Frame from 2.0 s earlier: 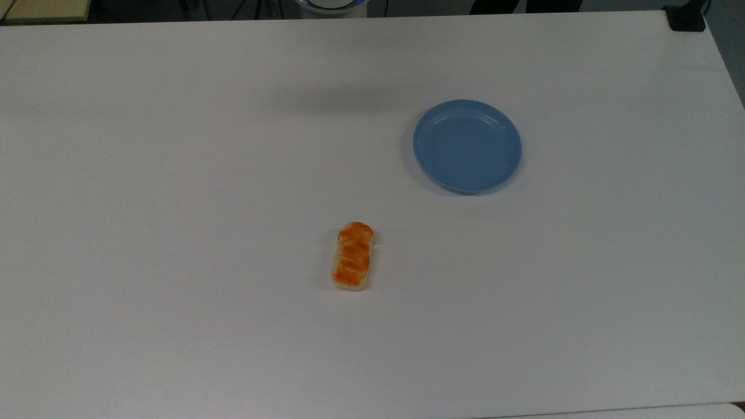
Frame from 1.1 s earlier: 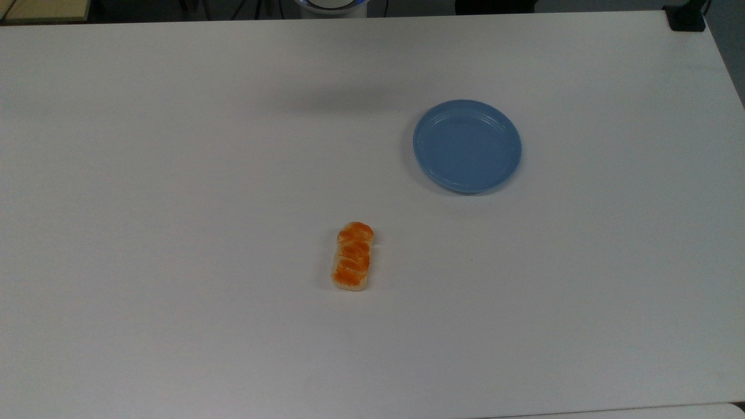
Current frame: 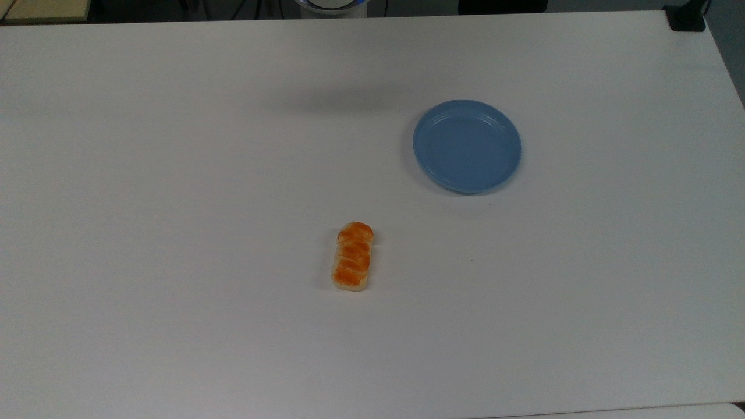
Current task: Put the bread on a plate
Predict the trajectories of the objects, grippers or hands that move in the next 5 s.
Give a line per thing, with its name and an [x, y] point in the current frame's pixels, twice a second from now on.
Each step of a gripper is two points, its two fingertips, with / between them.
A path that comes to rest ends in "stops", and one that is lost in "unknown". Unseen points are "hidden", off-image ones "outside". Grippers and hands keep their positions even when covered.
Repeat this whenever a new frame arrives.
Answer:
black two-finger gripper: [194, 9]/[270, 14] [195, 13]/[271, 19] [192, 14]/[268, 19] [193, 10]/[269, 14] [194, 15]/[269, 19] [199, 23]/[273, 26] stops

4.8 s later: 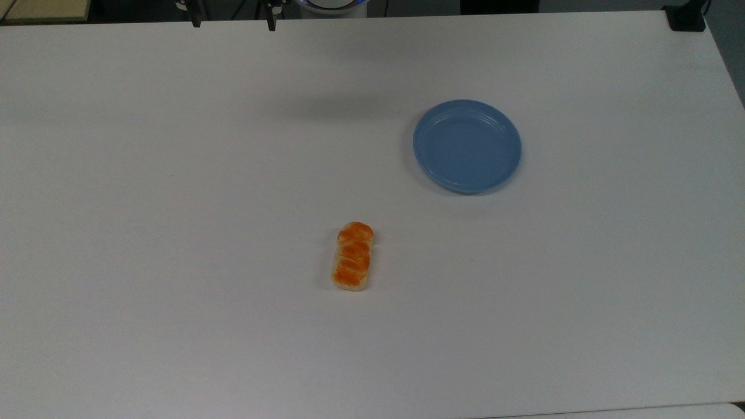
black two-finger gripper: [197, 26]/[272, 29] [200, 33]/[275, 37] [216, 68]/[288, 76] [243, 111]/[311, 123] [279, 164]/[342, 177] [307, 211]/[366, 225] [324, 230]/[378, 245] [338, 235]/[392, 250] [336, 237]/[390, 251] [331, 237]/[384, 251] [337, 240]/[373, 249]

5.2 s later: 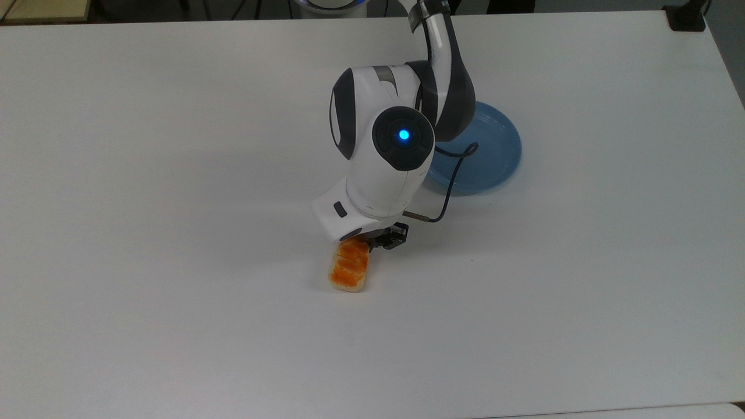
golden bread loaf: [350, 258] [350, 236] [405, 161] [446, 141] [468, 135] [478, 138] [476, 147] stops
black two-finger gripper: [341, 241]/[369, 248] [341, 218]/[369, 225] [390, 144]/[422, 148] [431, 127]/[462, 127] [453, 121]/[484, 120] [463, 125]/[494, 124] [456, 121]/[503, 129] [401, 99]/[461, 116] [251, 8]/[324, 28] outside outside

